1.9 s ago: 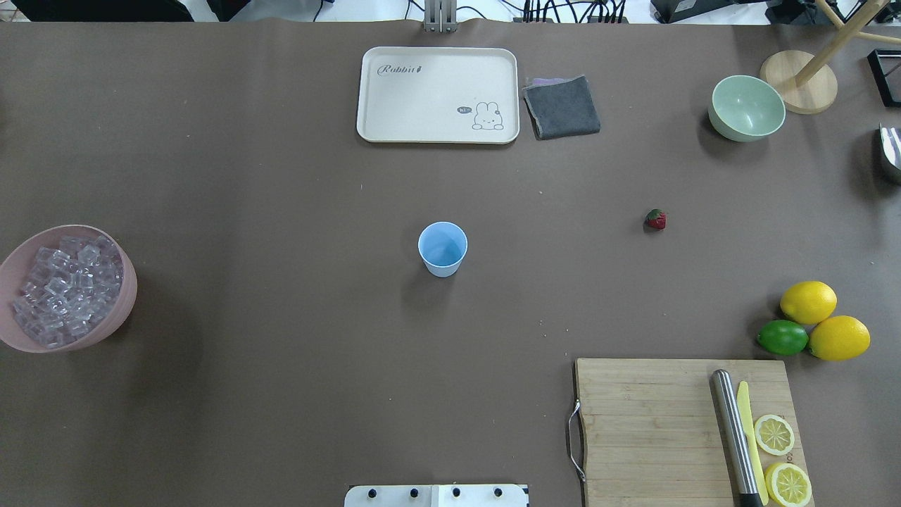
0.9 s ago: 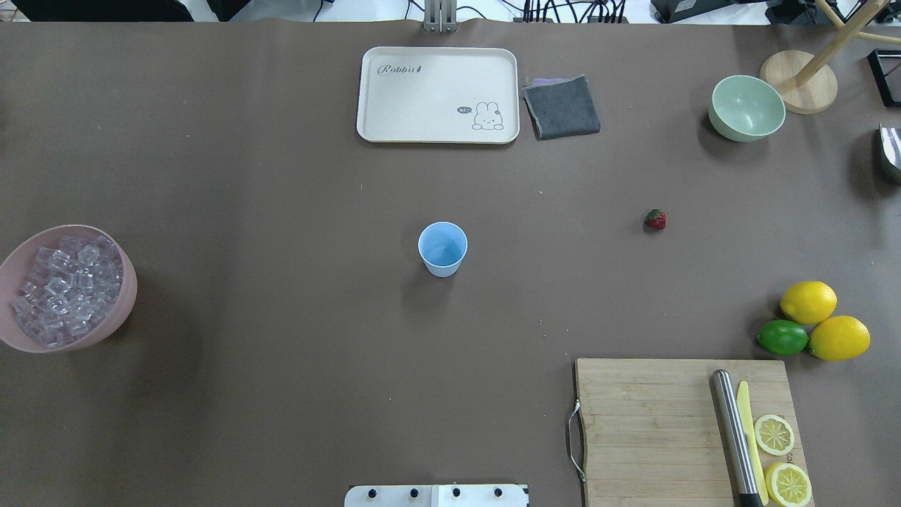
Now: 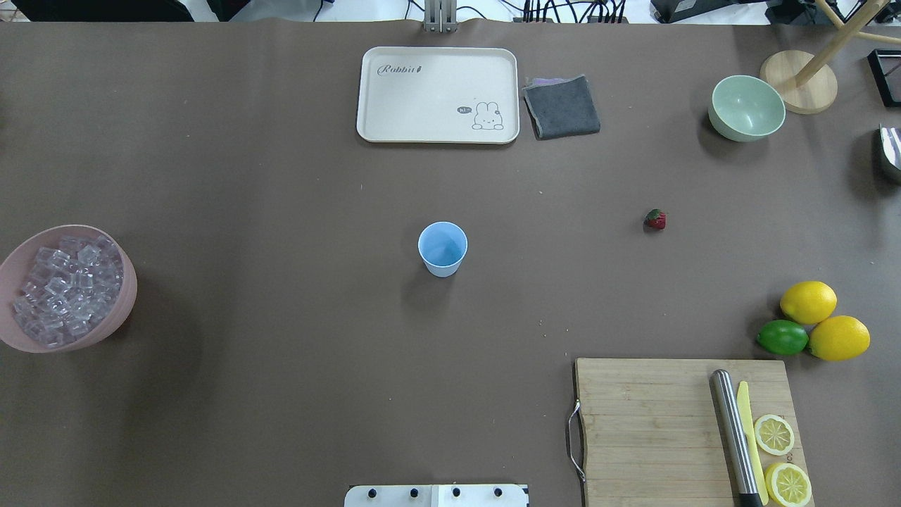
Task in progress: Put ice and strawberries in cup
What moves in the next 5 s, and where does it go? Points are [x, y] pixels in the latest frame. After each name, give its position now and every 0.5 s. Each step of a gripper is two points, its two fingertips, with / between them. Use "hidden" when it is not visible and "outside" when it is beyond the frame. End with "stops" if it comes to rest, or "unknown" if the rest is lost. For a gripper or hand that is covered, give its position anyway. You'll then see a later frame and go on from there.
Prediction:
robot's left gripper: outside outside outside outside/[3, 244] [8, 260]/[55, 280] [32, 283]/[76, 306] [36, 291]/[79, 314] [39, 292]/[81, 315] [48, 298]/[83, 318] [58, 302]/[81, 315] [65, 304]/[77, 311]

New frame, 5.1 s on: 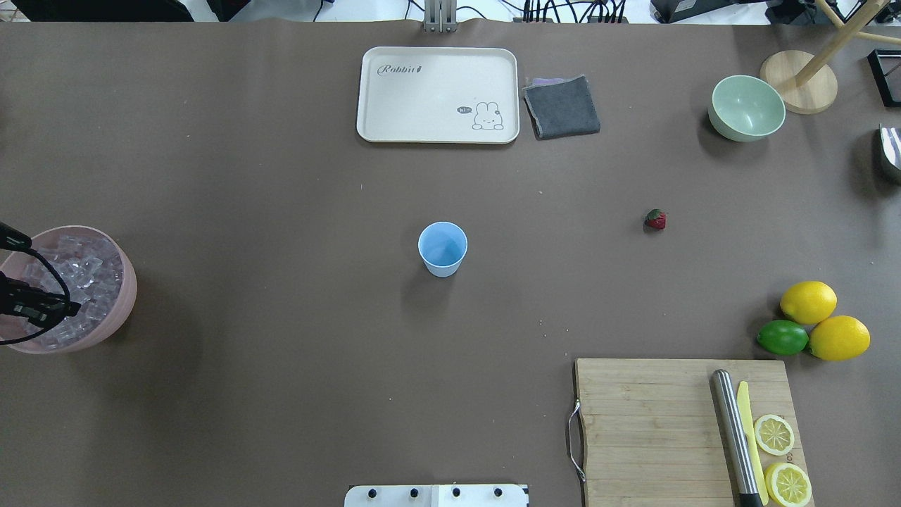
clear ice cube: [73, 313] [74, 297] [86, 260] [171, 228] [269, 222] [360, 240] [418, 243] [436, 241] [439, 244] [442, 252] [443, 257]
robot's left gripper: [65, 303]/[77, 310] [65, 291]/[77, 297] [81, 248]/[92, 254] [170, 205]/[182, 206] [271, 218]/[284, 218] [361, 237]/[374, 235] [415, 240]/[429, 237] [428, 237]/[441, 232] [425, 231]/[439, 226] [415, 235]/[448, 224] [396, 241]/[443, 227]

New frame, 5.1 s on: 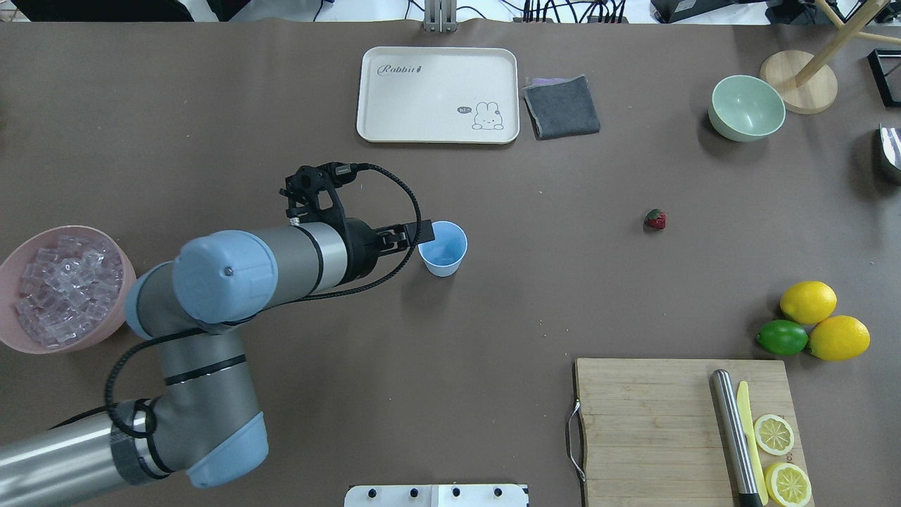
robot's left gripper: [381, 242]/[430, 231] [278, 231]/[335, 232] [125, 215]/[182, 234] [71, 221]/[120, 248] [55, 251]/[97, 277] [41, 262]/[79, 289] [42, 263]/[79, 290] [46, 263]/[82, 290] [51, 266]/[82, 288] [56, 268]/[80, 286] [60, 271]/[79, 285]

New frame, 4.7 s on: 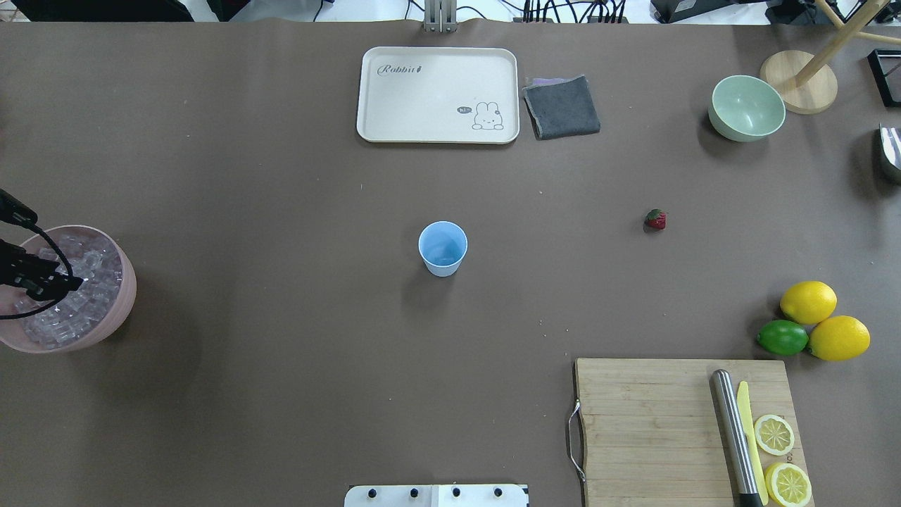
clear ice cube: [77, 289] [75, 286] [72, 283] [68, 276] [69, 255] [130, 211] [233, 192] [345, 207] [417, 238] [440, 252] [437, 247]
robot's left gripper: [59, 270]/[79, 285] [62, 271]/[78, 283] [62, 269]/[72, 277] [61, 266]/[71, 273] [52, 248]/[61, 254] [109, 203]/[119, 205] [226, 181]/[237, 180] [341, 202]/[353, 198] [412, 235]/[424, 231] [429, 248]/[441, 244] [424, 237]/[436, 232]

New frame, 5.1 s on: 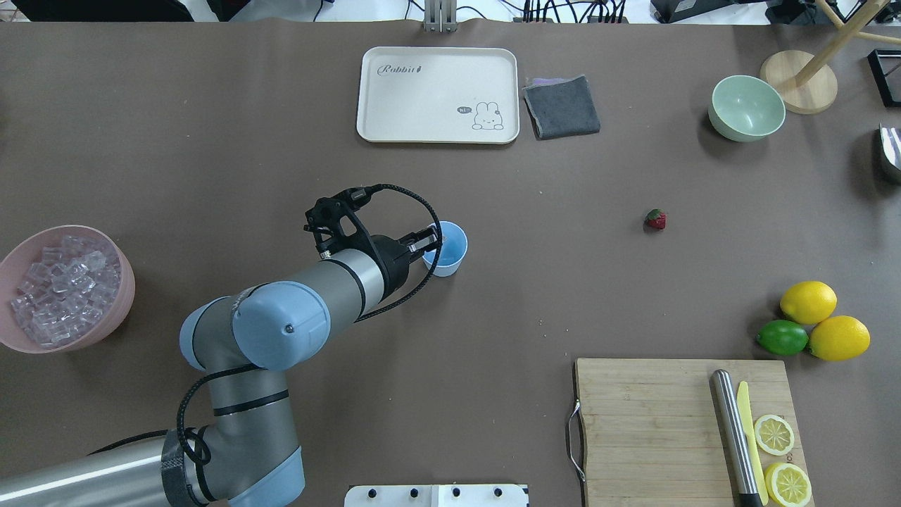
robot's left gripper: [424, 237]/[435, 232] [417, 239]/[442, 228] [398, 245]/[446, 226] [296, 228]/[353, 225] [151, 213]/[207, 229] [87, 223]/[138, 248] [78, 220]/[115, 254] [70, 218]/[103, 253] [75, 229]/[101, 256] [73, 237]/[100, 261] [75, 239]/[103, 261]

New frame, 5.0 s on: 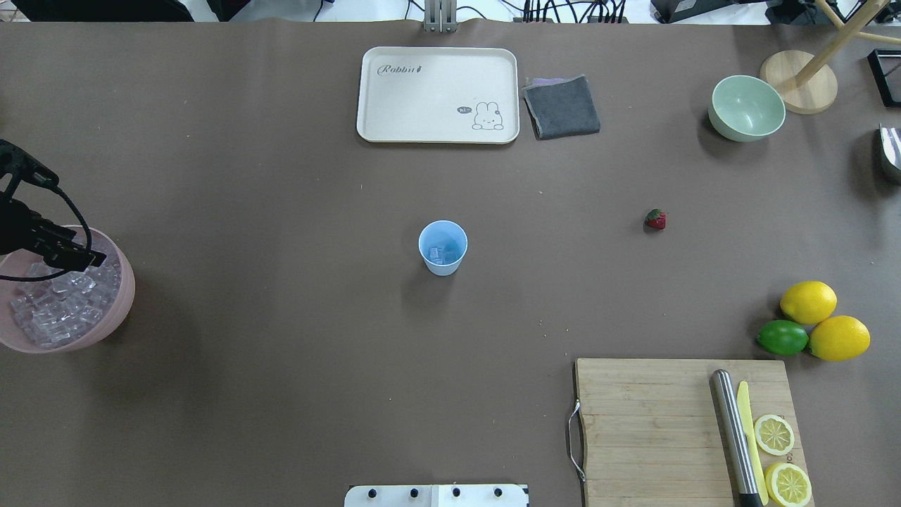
clear ice cube: [94, 261] [98, 261] [100, 262] [96, 261] [96, 259] [118, 221] [209, 217] [311, 219] [401, 229] [435, 228] [448, 230]
robot's left gripper: [75, 239]/[103, 261] [81, 244]/[108, 266] [86, 255]/[108, 273] [90, 264]/[98, 271] [91, 263]/[99, 270] [108, 228]/[116, 233] [193, 205]/[202, 204] [312, 222]/[323, 218] [400, 242]/[411, 238] [429, 236]/[440, 230] [433, 238]/[449, 230]

